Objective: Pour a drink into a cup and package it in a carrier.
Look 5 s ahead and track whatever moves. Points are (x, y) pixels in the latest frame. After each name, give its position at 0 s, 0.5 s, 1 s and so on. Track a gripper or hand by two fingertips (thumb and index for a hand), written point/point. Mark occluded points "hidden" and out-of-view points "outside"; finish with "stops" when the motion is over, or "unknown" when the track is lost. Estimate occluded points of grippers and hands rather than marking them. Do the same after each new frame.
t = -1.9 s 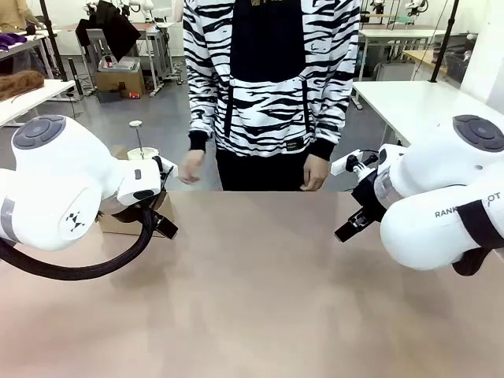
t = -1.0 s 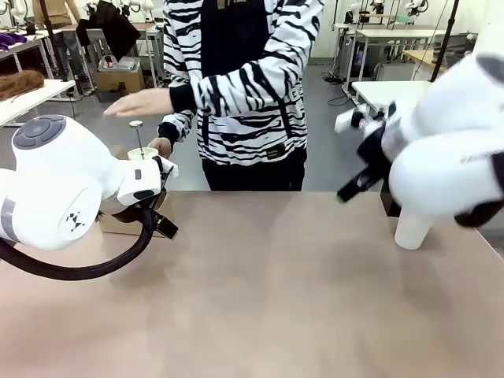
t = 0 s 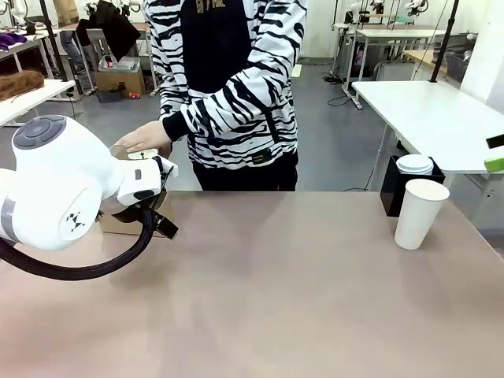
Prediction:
glass French press: (146, 178) (146, 178) (146, 178) (158, 172) (188, 144) (213, 123) (221, 121) (222, 114) (220, 101) stops
hand on the left: (157, 150)/(160, 160) (158, 150)/(160, 160) (158, 150)/(161, 161) (164, 145)/(161, 155) (182, 116)/(176, 127) (200, 96)/(197, 109) (208, 94)/(206, 109) (210, 88)/(207, 101) (207, 76)/(205, 87) (207, 72)/(205, 85) (210, 72)/(207, 85)
hand on the right: (131, 148)/(115, 145) (135, 152)/(122, 145) (137, 154)/(125, 147) (148, 147)/(134, 143) (181, 113)/(166, 112) (212, 89)/(199, 86) (222, 86)/(210, 83) (225, 81)/(211, 76) (223, 65)/(208, 58) (226, 61)/(211, 54) (228, 61)/(214, 54)
robot's right gripper: (485, 143)/(482, 163) (478, 138)/(474, 159) outside (487, 203)/(486, 225) (495, 201)/(493, 223) (460, 204)/(457, 222) (436, 204)/(431, 222) (422, 203)/(417, 219) (411, 201)/(408, 218) (401, 201)/(399, 215) (401, 201)/(399, 215)

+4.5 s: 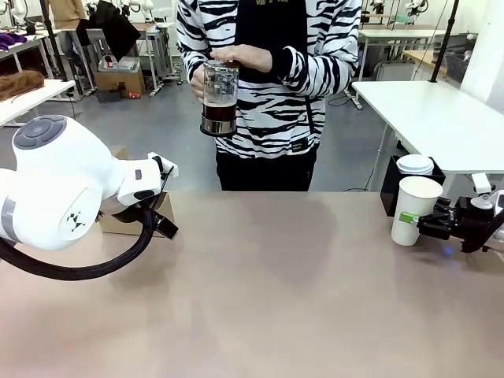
white paper cup: (414, 209) (414, 206) (401, 190) (348, 169) (317, 168) (314, 171) stops
glass French press: (220, 98) (222, 98) (225, 97) (237, 100) (254, 107) (267, 118) (279, 129) (283, 131) (285, 131) (283, 131) (277, 130)
hand on the left: (207, 72)/(205, 85) (210, 72)/(207, 85) (213, 71)/(211, 84) (227, 73)/(223, 87) (244, 80)/(241, 94) (262, 89)/(258, 103) (281, 99)/(275, 112) (290, 100)/(284, 113) (298, 100)/(290, 112) (295, 100)/(288, 113) (277, 102)/(272, 115)
hand on the right: (226, 61)/(211, 54) (228, 61)/(214, 54) (232, 61)/(219, 54) (248, 64)/(238, 58) (261, 65)/(260, 70) (272, 73)/(282, 85) (285, 86)/(304, 102) (292, 93)/(311, 109) (298, 97)/(316, 115) (295, 97)/(310, 114) (277, 91)/(291, 104)
robot's right gripper: (401, 201)/(399, 215) (401, 201)/(399, 215) (393, 179)/(389, 192) (327, 153)/(322, 163) (306, 164)/(300, 173) stops

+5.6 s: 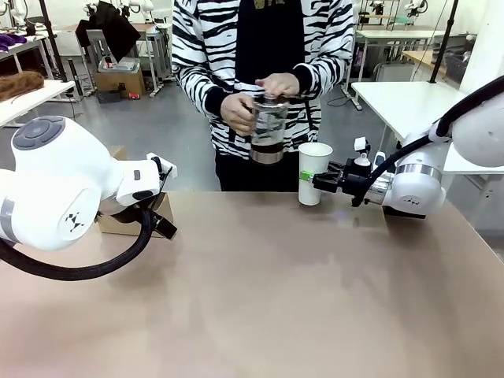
glass French press: (269, 128) (194, 146) (147, 172) (144, 176) stops
white plastic lid: hidden hidden hidden hidden hidden hidden hidden hidden (377, 126) (317, 145) (315, 150)
hand on the left: (254, 105)/(253, 118) (194, 115)/(187, 125) (160, 143)/(161, 153) (156, 146)/(156, 158) (186, 175)/(182, 182) (213, 187)/(208, 193) (249, 184)/(241, 189) (275, 182)/(267, 187) (289, 187)/(288, 196) (299, 196)/(301, 206) (304, 198)/(299, 206)
hand on the right: (257, 83)/(267, 91) (197, 109)/(183, 114) (155, 135)/(139, 141) (150, 141)/(134, 146) (260, 143)/(259, 150) (331, 140)/(343, 144) (379, 143)/(392, 149) (400, 130)/(421, 138) (365, 128)/(389, 134) (306, 146)/(317, 155) (297, 145)/(305, 158)

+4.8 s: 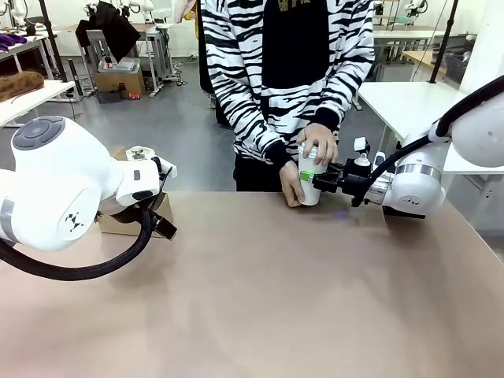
white paper cup: (313, 173) (313, 174) (312, 175) (312, 176) (312, 176) (312, 176) (312, 176) (312, 178) (312, 181) (322, 146) (333, 111)
glass French press: (144, 176) (144, 176) (144, 176) (144, 176) (144, 176) (144, 176) (144, 176) (176, 165) (208, 154) (270, 135) (333, 116)
white plastic lid: (315, 150) (316, 150) (316, 151) (316, 151) (316, 151) (316, 150) (316, 150) (315, 154) (314, 157) (326, 114) (338, 71)
hand on the left: (303, 198)/(299, 206) (304, 198)/(299, 206) (274, 186)/(269, 192) (214, 180)/(208, 185) (171, 168)/(170, 174) (144, 145)/(151, 154) (144, 145)/(151, 155) (173, 134)/(173, 145) (202, 124)/(195, 135) (263, 113)/(258, 124) (324, 102)/(321, 112)
hand on the right: (298, 143)/(305, 157) (297, 147)/(305, 161) (319, 144)/(332, 157) outside outside outside outside outside (304, 150)/(310, 157) outside outside
robot's right gripper: (306, 165)/(300, 174) (306, 166)/(301, 174) (306, 166)/(300, 174) (306, 166)/(300, 174) (306, 166)/(300, 174) (306, 166)/(300, 174) (306, 166)/(300, 174) (306, 166)/(300, 174) (307, 166)/(301, 174) (311, 124)/(304, 134) (320, 80)/(315, 84)

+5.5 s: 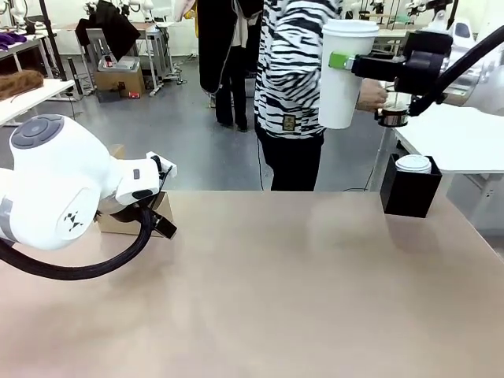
white plastic lid: (350, 28) (347, 38) stops
cardboard cup carrier: (131, 205) (131, 205) (131, 205) (131, 205) (131, 205) (131, 205) (131, 205) (131, 204) (130, 201) (131, 192) (161, 195)
white lidded cup: hidden hidden hidden (107, 194) (107, 194) (107, 194) (107, 194) (106, 193) (105, 188) (105, 178) (133, 180)
hand on the left: (385, 91)/(384, 100) outside (389, 54)/(391, 59) outside outside outside outside (358, 101)/(359, 107) (306, 108)/(303, 113) (276, 109)/(273, 113) (257, 108)/(254, 113)
robot's left gripper: (173, 236)/(146, 219) (173, 236)/(146, 219) (173, 231)/(146, 214) (151, 184)/(117, 170) (125, 131)/(87, 123) (137, 153)/(103, 148) (130, 159)/(113, 157) (125, 162)/(118, 161) (120, 162)/(119, 162) (121, 146)/(121, 146) (155, 136)/(154, 136)

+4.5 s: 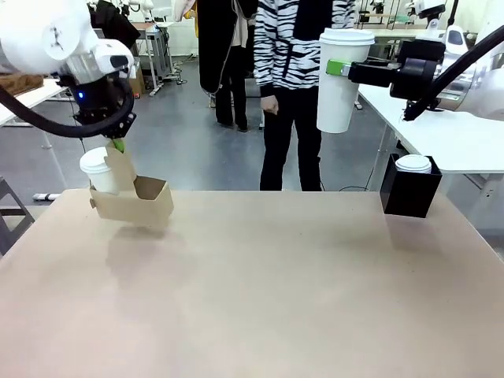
white paper cup: (341, 82) (341, 82) (341, 82) (341, 82) (341, 82) (328, 103) (315, 125) (303, 144) (293, 159) (277, 173) (260, 185)
white plastic lid: (347, 36) (347, 36) (347, 36) (347, 36) (347, 36) (332, 59) (317, 83) (306, 106) (297, 123) (281, 137) (262, 150)
cardboard cup carrier: (131, 192) (161, 195) (215, 229) (221, 246) stops
white lidded cup: (105, 178) (133, 180) (191, 215) (201, 235) stops
hand on the left: (276, 109)/(273, 113) (257, 108)/(254, 113) (255, 106)/(252, 112) outside outside outside (235, 134)/(232, 139) (231, 143)/(227, 148) (220, 155)/(216, 160) (220, 166)/(215, 172) (237, 171)/(232, 177)
hand on the right: outside outside outside (304, 119)/(307, 124) (284, 122)/(289, 128) outside outside outside outside outside outside
robot's left gripper: (121, 146)/(121, 146) (155, 136)/(154, 136) (211, 174)/(210, 174) (224, 201)/(223, 201) (226, 201)/(225, 201) (232, 199)/(218, 199) (212, 161)/(177, 160) (114, 142)/(87, 129) (108, 150)/(85, 135) (92, 193)/(81, 170) (73, 225)/(76, 198)
robot's right gripper: (330, 63)/(327, 66) (331, 63)/(327, 65) (331, 63)/(327, 65) (331, 63)/(327, 65) (331, 63)/(327, 65) (330, 65)/(326, 68) (304, 105)/(305, 109) (284, 135)/(289, 145) (283, 138)/(288, 149) (262, 154)/(270, 165) (238, 176)/(248, 187)

